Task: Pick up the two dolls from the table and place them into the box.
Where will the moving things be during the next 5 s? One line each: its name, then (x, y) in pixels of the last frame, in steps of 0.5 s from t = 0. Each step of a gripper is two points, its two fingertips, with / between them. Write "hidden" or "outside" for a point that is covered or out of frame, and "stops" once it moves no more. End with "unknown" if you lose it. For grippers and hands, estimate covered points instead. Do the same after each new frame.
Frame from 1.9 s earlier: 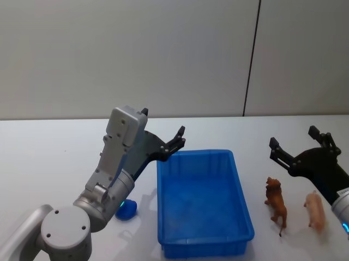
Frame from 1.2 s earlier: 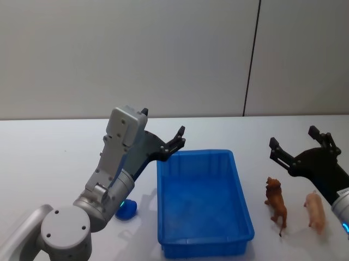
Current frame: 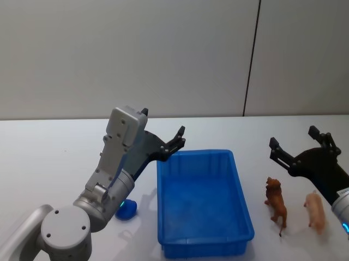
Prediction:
pink toy pig: (315, 212) (315, 212) (315, 212) (315, 212) (315, 212) (315, 212) (315, 212) (316, 212) (319, 212) (326, 215) (331, 215)
robot's right gripper: (273, 143)/(309, 132) (273, 143)/(309, 132) (303, 150)/(340, 141) (332, 173)/outside (316, 200)/outside (302, 209)/(339, 203) (291, 207)/(327, 203) (301, 203)/(338, 201) (310, 203)/(347, 204) (318, 203)/(345, 204) (325, 204)/(339, 204)

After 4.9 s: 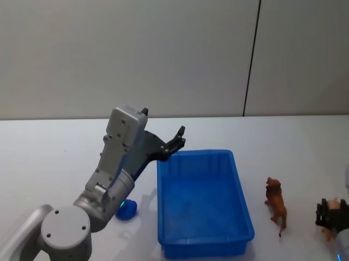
pink toy pig: (331, 217) (329, 203) (325, 185) (301, 162) (268, 152) (245, 163) (221, 174) (202, 183) stops
robot's right gripper: (324, 204)/(340, 204) (324, 199)/(339, 200) (319, 170)/(334, 170) (295, 143)/(310, 142) (255, 134)/(270, 132) (202, 151)/(216, 145) (154, 182)/(180, 166) (143, 193)/(176, 169) (187, 167)/(220, 146) (255, 159)/(291, 142) (277, 179)/(313, 163)

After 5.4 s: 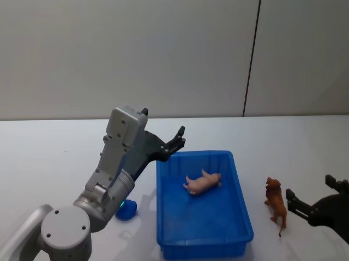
brown toy lion: (276, 202) (276, 202) (276, 202) (276, 202) (276, 202) (277, 199) (278, 181) (265, 155) (235, 145) (202, 174) (184, 212)
robot's right gripper: (289, 195)/(326, 181) (282, 205)/(317, 192) (272, 210)/(305, 197) (266, 210)/(299, 198) (266, 208)/(288, 200) (271, 206)/(282, 202) (275, 188)/(286, 183) (263, 159)/(274, 154) (232, 150)/(243, 144) (194, 161)/(211, 151) (182, 167)/(210, 149)

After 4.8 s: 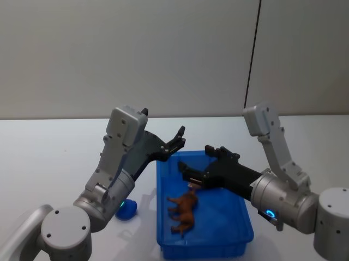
robot's left gripper: (146, 110)/(181, 127) (146, 110)/(181, 127) (146, 110)/(181, 128) (137, 127)/(171, 144) (117, 162)/(150, 175) (104, 181)/(135, 191) (108, 179)/(137, 188) (112, 193)/(140, 202) (114, 191)/(142, 200) (117, 193)/(145, 203) (114, 202)/(142, 211)
robot's right gripper: (181, 167)/(205, 152) (201, 156)/(230, 138) (250, 143)/(283, 127) (311, 136)/outside (346, 134)/outside outside outside stops

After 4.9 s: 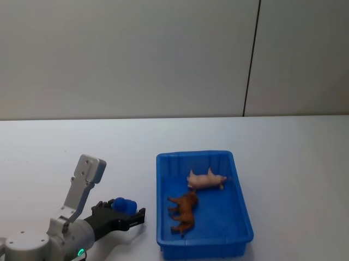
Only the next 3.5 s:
blue toy duck: (125, 209) (127, 210) (125, 208) (129, 183) (133, 158) (152, 146) (183, 152) (210, 200)
robot's left gripper: (114, 201)/(142, 210) (117, 205)/(136, 212) (117, 205)/(132, 210) (110, 184)/(123, 188) (117, 153)/(128, 157) (147, 141)/(154, 145) (181, 150)/(186, 153) (209, 161)/(223, 173)

